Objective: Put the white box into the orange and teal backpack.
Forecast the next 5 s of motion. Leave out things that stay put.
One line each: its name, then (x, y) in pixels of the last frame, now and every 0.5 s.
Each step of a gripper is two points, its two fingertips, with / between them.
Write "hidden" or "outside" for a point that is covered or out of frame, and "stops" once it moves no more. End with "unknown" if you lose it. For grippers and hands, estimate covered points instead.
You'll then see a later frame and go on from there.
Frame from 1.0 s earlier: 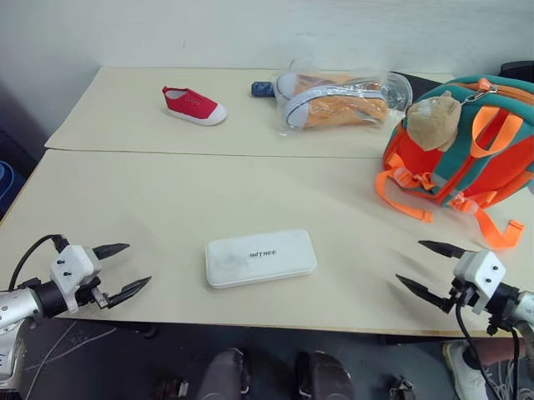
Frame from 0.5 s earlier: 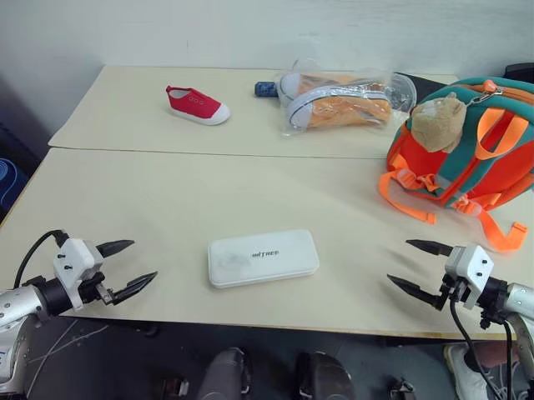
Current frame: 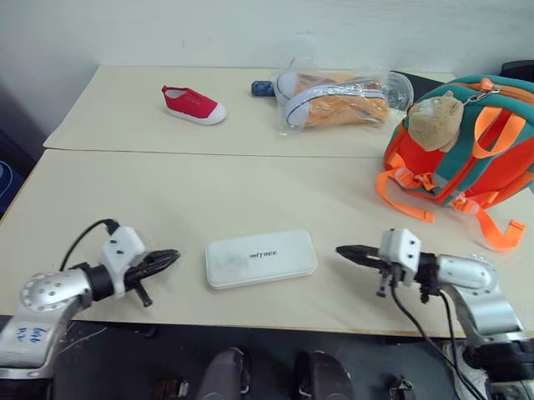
white box: (261, 258) (266, 257) (284, 257) (291, 258) (287, 257) (280, 251) (269, 227) (268, 227) (266, 228) (269, 223) (225, 200)
orange and teal backpack: (469, 143) (469, 143) (469, 143) (469, 143) (469, 143) (469, 143) (469, 143) (469, 140) (464, 138) (464, 137) (435, 154)
tan plush zipper keychain: (435, 123) (435, 123) (435, 123) (435, 123) (435, 123) (435, 123) (436, 122) (438, 118) (427, 116) (426, 115) (369, 127)
left gripper: (179, 252)/(180, 255) (209, 259)/(211, 262) (223, 251)/(227, 257) (230, 240)/(221, 249) (260, 241)/(247, 248) (267, 247)/(258, 250) (252, 233)/(246, 238) (252, 237)/(246, 241) (249, 238)/(243, 242) (250, 233)/(244, 238) (213, 211)/(208, 216)
right gripper: (336, 248)/(335, 250) (317, 243)/(317, 246) (354, 254)/(354, 257) (356, 259)/(355, 262) (342, 255)/(342, 259) (352, 251)/(347, 258) (424, 226)/(399, 246) (459, 169)/(424, 183) (470, 163)/(434, 176) (427, 153)/(414, 155) (374, 177)/(364, 182)

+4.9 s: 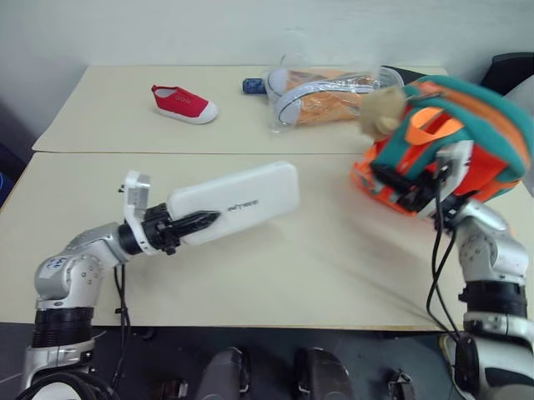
white box: (234, 202) (190, 189) (237, 182) (283, 175) hidden hidden hidden hidden hidden hidden hidden
orange and teal backpack: (448, 145) (381, 191) (389, 192) (396, 194) (396, 190) (395, 185) (396, 183) (393, 183) (388, 177) (390, 174) (397, 171)
tan plush zipper keychain: (383, 112) (315, 186) (331, 189) (347, 193) (348, 186) (345, 179) (342, 174) (341, 171) (291, 149) (281, 179) (290, 196)
left gripper: (221, 213)/(216, 218) (181, 200)/(178, 206) (223, 194)/(220, 194) (264, 187)/(262, 182) (331, 175)/(328, 169) (306, 181)/(308, 154) (288, 191)/(290, 152) (319, 180)/(315, 155) (282, 152)/(277, 136) (276, 181)/(271, 168) (287, 198)/(282, 187)
right gripper: (380, 162)/(370, 166) (347, 238)/(339, 248) (361, 238)/(353, 246) (374, 237)/(368, 244) (374, 234)/(368, 241) (371, 227)/(364, 234) (367, 223)/(360, 230) (364, 223)/(357, 229) (388, 213)/(382, 216) (398, 204)/(392, 205) (395, 199)/(390, 200)

